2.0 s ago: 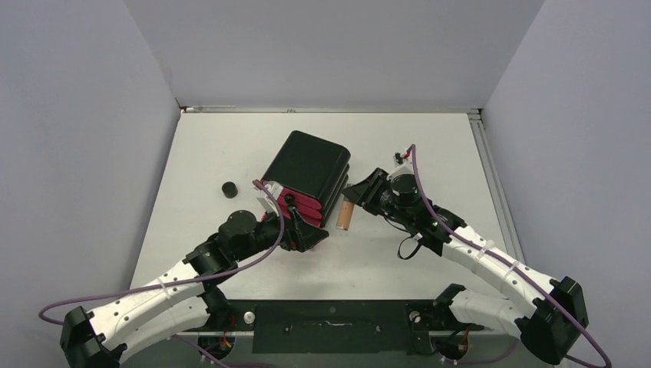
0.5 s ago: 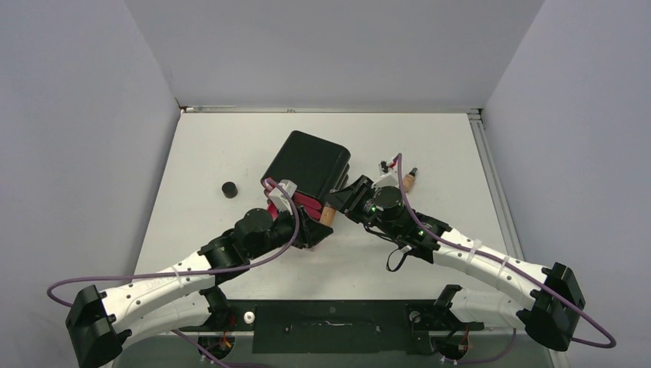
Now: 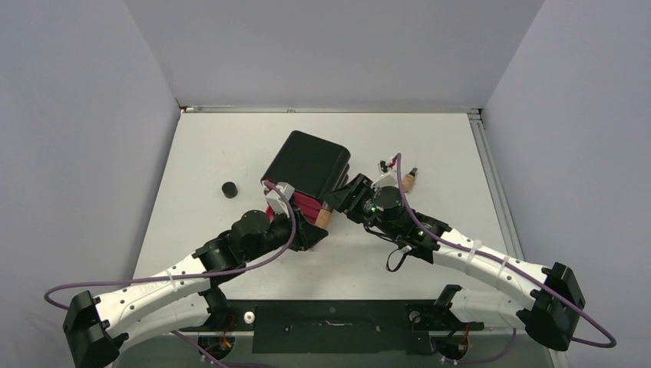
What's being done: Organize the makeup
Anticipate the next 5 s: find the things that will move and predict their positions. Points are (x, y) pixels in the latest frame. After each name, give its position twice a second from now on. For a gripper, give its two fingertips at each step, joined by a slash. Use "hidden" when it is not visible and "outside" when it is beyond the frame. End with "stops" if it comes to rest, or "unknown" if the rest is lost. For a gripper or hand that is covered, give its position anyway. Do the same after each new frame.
slim beige foundation tube: (324, 215) (315, 219) (307, 225) (303, 231) hidden hidden hidden hidden hidden hidden hidden
robot's left gripper: (320, 229)/(326, 231) (310, 234)/(316, 236) (294, 245)/(302, 247) (289, 247)/(298, 250) (294, 242)/(303, 244) (291, 243)/(300, 246) (292, 245)/(301, 248) (294, 243)/(303, 246) (296, 235)/(305, 238) (298, 234)/(307, 236) (302, 231)/(311, 233)
robot's right gripper: (324, 195)/(334, 201) (326, 197)/(341, 205) (329, 196)/(346, 205) (332, 195)/(350, 204) (333, 191)/(354, 200) (334, 190)/(355, 199) (334, 190)/(355, 199) (336, 190)/(357, 200) stops

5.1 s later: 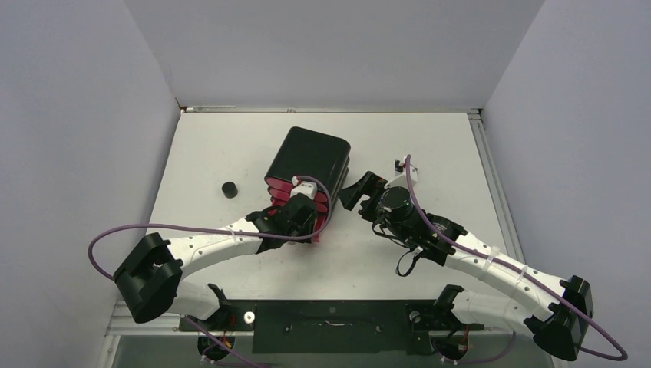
robot's left gripper: (303, 230)/(312, 232) (303, 228)/(312, 230) (304, 225)/(316, 227) (303, 223)/(316, 225) (303, 227)/(312, 229) (306, 224)/(315, 226) (303, 220)/(319, 223) (298, 221)/(317, 224) (287, 223)/(309, 227) (282, 226)/(305, 230) (281, 227)/(304, 231)
robot's right gripper: (340, 192)/(362, 201) (340, 192)/(362, 201) (340, 192)/(362, 202) (340, 193)/(362, 203) (340, 194)/(362, 203) (341, 194)/(363, 203) (344, 192)/(368, 202) (382, 179)/(411, 193) (409, 179)/(432, 196) (406, 175)/(424, 188) (405, 175)/(417, 184)

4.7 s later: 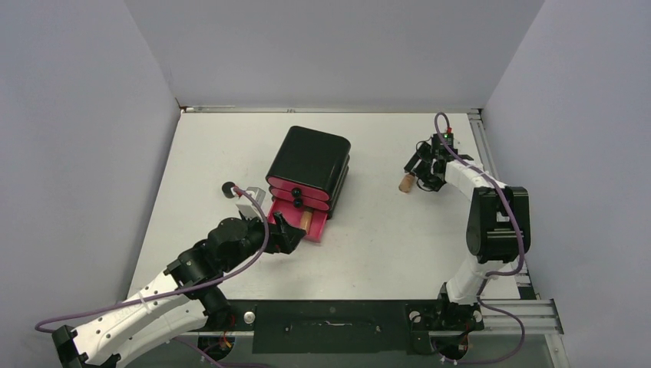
beige foundation bottle with dark cap: (410, 180) (401, 188) (392, 195) (384, 232) (384, 237) (373, 236) (350, 233) (336, 231) (329, 227) (327, 227) (324, 229)
robot's left gripper: (282, 226)/(305, 230) (280, 228)/(304, 231) (282, 229)/(305, 233) (279, 233)/(302, 236) (289, 237)/(312, 240) (308, 235)/(327, 239) (319, 242)/(337, 246) (325, 245)/(340, 249) (326, 238)/(337, 240) (325, 239)/(333, 240) (322, 241)/(330, 243)
robot's right gripper: (408, 172)/(424, 184) (404, 176)/(413, 181) (387, 189)/(396, 192) (381, 225)/(390, 228) (380, 230)/(389, 234) (370, 224)/(378, 229) (343, 222)/(351, 225) (330, 221)/(338, 223) (323, 222)/(331, 223) (321, 222)/(329, 223) (319, 225)/(327, 226)

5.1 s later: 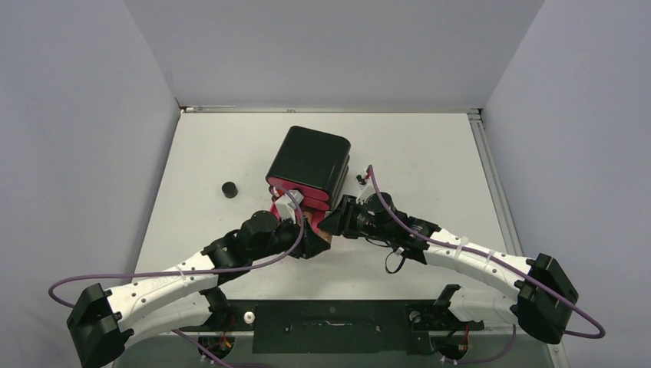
beige foundation bottle with dark cap: (323, 230) (322, 231) (320, 232) (319, 233) (314, 233) (297, 228) (289, 226) hidden hidden hidden hidden
robot's left gripper: (321, 241)/(329, 244) (318, 242)/(325, 245) (316, 242)/(323, 245) (314, 244)/(322, 247) (310, 244)/(318, 247) (288, 241)/(298, 243) (280, 237)/(290, 238) (283, 234)/(292, 235) (285, 226)/(295, 227) stops
robot's right gripper: (319, 225)/(327, 226) (316, 226)/(324, 227) (314, 225)/(325, 226) (311, 223)/(330, 226) (316, 218)/(341, 220) (320, 215)/(346, 219) (323, 215)/(349, 219) stops

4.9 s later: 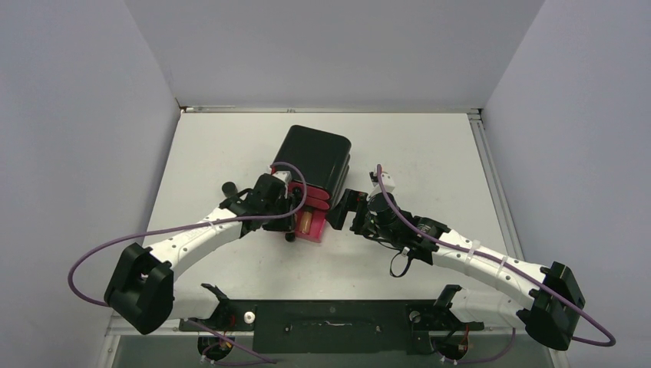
robot's left gripper: (285, 225)/(294, 226) (285, 224)/(295, 224) (283, 223)/(295, 224) (285, 224)/(292, 224) (270, 217)/(288, 218) (228, 210)/(259, 200) (206, 201)/(229, 183) (214, 194)/(234, 181) (215, 190)/(233, 180) (222, 192)/(235, 186) (224, 191)/(235, 186)
robot's right gripper: (327, 216)/(354, 219) (327, 216)/(354, 220) (327, 216)/(354, 220) (327, 216)/(354, 220) (327, 216)/(354, 220) (328, 216)/(355, 220) (336, 210)/(363, 215) (343, 211)/(371, 217) (345, 210)/(373, 216) stops

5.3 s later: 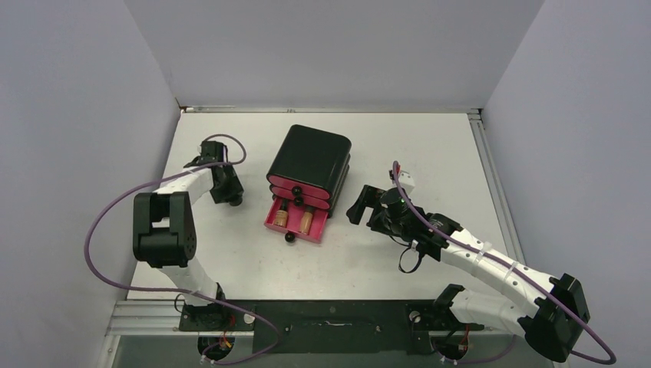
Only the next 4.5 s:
small round black jar: (235, 198) (254, 206) (274, 214) (287, 220) (290, 220) (293, 221) (295, 223) stops
robot's left gripper: (229, 200)/(239, 195) (242, 198)/(253, 193) (274, 217)/(284, 213) (281, 220)/(292, 217) (286, 219)/(297, 216) (286, 220)/(298, 217) (283, 219)/(301, 215) (273, 225)/(290, 221) (278, 248)/(292, 246) (286, 242)/(295, 240)
robot's right gripper: (348, 212)/(376, 219) (343, 215)/(370, 222) (342, 214)/(368, 221) (342, 214)/(368, 221) (341, 215)/(367, 222) (341, 215)/(368, 222) (341, 194)/(368, 202) (351, 149)/(378, 157) (340, 131)/(364, 138) (328, 131)/(348, 135)

